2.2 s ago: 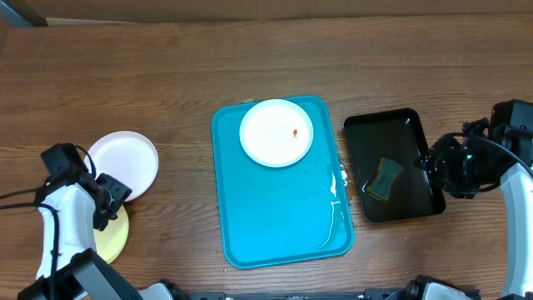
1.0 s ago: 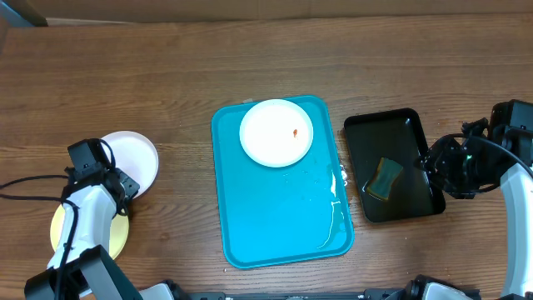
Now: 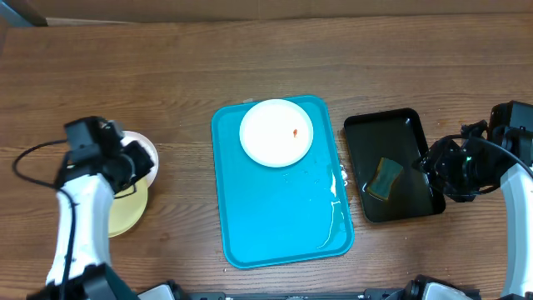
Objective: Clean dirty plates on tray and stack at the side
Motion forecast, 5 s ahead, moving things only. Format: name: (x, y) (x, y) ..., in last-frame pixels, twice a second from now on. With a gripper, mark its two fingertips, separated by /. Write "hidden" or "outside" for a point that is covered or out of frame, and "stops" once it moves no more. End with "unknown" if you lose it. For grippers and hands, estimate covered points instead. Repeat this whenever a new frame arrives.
yellow plate: (108, 201) (108, 198) (108, 198) (117, 171) (119, 166) stops
white plate: (276, 133) (276, 133) (276, 133) (276, 133) (276, 133) (276, 135) (275, 148) (267, 169) stops
green and yellow sponge: (385, 179) (385, 179) (385, 179) (385, 179) (385, 179) (385, 179) (385, 179) (384, 179) (383, 179) (385, 184) (387, 191)
robot's left gripper: (146, 162)/(148, 160) (90, 229)/(98, 213) (93, 240)/(100, 222) (110, 198)/(121, 182) (197, 144)/(219, 143) (239, 149)/(257, 147) (242, 174)/(249, 173) (239, 202)/(251, 202) (250, 185)/(266, 189) (223, 168)/(256, 172) (224, 183)/(239, 181)
robot's right gripper: (413, 167)/(432, 183) (413, 167)/(432, 184) (412, 167)/(432, 183) (412, 167)/(431, 184) (412, 166)/(432, 183) (412, 167)/(432, 183) (411, 167)/(430, 182) (393, 159)/(412, 169) (384, 177)/(394, 183) (388, 184)/(398, 189) (383, 183)/(390, 187)

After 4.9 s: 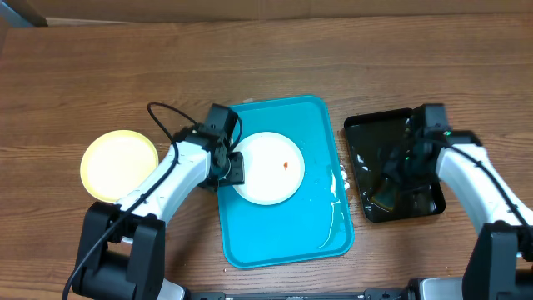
white plate: (268, 168) (268, 168) (268, 168) (269, 168) (275, 167) (282, 167) (281, 170) (277, 173) stops
green and yellow sponge: (387, 191) (386, 193) (381, 187) (389, 196) (390, 200) (389, 202) (383, 183) (363, 166) (329, 172) (296, 178) (318, 169)
robot's left gripper: (219, 180)/(239, 177) (231, 183)/(239, 183) (224, 183)/(251, 183) (227, 174)/(242, 173) (238, 170)/(248, 173) (242, 179)/(253, 177) (238, 174)/(239, 174) (240, 173)/(240, 173) (247, 176)/(247, 176) stops
robot's right gripper: (381, 176)/(397, 183) (390, 186)/(390, 186) (382, 169)/(400, 178) (391, 194)/(392, 194) (384, 176)/(403, 187) (392, 198)/(392, 198) (391, 173)/(392, 173) (364, 166)/(364, 166) (292, 165)/(292, 165) (304, 182)/(304, 182) (322, 179)/(322, 179)

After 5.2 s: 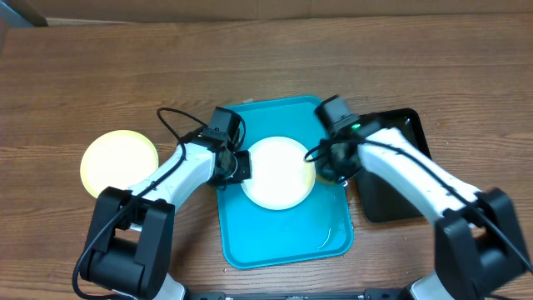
white plate: (278, 173) (274, 171) (278, 176) (281, 181) (287, 167) (313, 146) (344, 123) (375, 101) (381, 98) (378, 101) (356, 111)
green and yellow sponge: (327, 166) (372, 153) (374, 158) (374, 165) stops
robot's left gripper: (242, 176)/(242, 176) (238, 174)/(238, 174) (241, 174)/(241, 174) (248, 174)/(248, 174) (248, 167)/(248, 168) (329, 103)/(329, 103) (346, 88)/(346, 88) (361, 78)/(361, 78) (364, 78)/(364, 79) (352, 85)/(352, 85) (338, 103)/(338, 103)
robot's right gripper: (332, 169)/(332, 169) (377, 155)/(378, 155) (376, 175)/(376, 175) (374, 160)/(390, 167) (387, 157)/(407, 170) (404, 161)/(423, 178) stops

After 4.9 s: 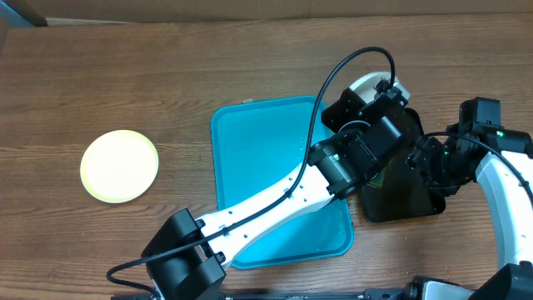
white plate: (374, 105) (306, 129) (185, 137) (140, 146) (130, 155) (120, 165) stops
robot's left gripper: (347, 91)/(347, 91) (281, 121)/(281, 121) (144, 142)/(144, 141) (78, 199)/(82, 192) (91, 154)/(106, 138) (162, 130)/(211, 136) (158, 145)/(210, 156) (145, 164)/(201, 178) stops
robot's right gripper: (404, 165)/(423, 181) (404, 166)/(424, 181) (404, 166)/(424, 181) (404, 166)/(424, 181) (402, 166)/(422, 180) (365, 167)/(386, 172) (327, 160)/(364, 150) (336, 153)/(376, 134) (347, 163)/(389, 145) (403, 174)/(453, 170) (388, 170)/(432, 164)

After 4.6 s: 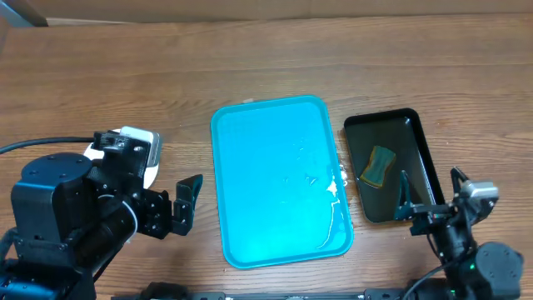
robot's left gripper: (145, 164)/(201, 178) (146, 164)/(201, 178) (146, 164)/(201, 178) (145, 164)/(201, 178) (119, 151)/(179, 159) (134, 172)/(185, 174) (151, 170)/(195, 172) (155, 175)/(197, 176) stops
robot's right gripper: (401, 175)/(450, 170) (387, 169)/(431, 162) (384, 172)/(427, 166) stops

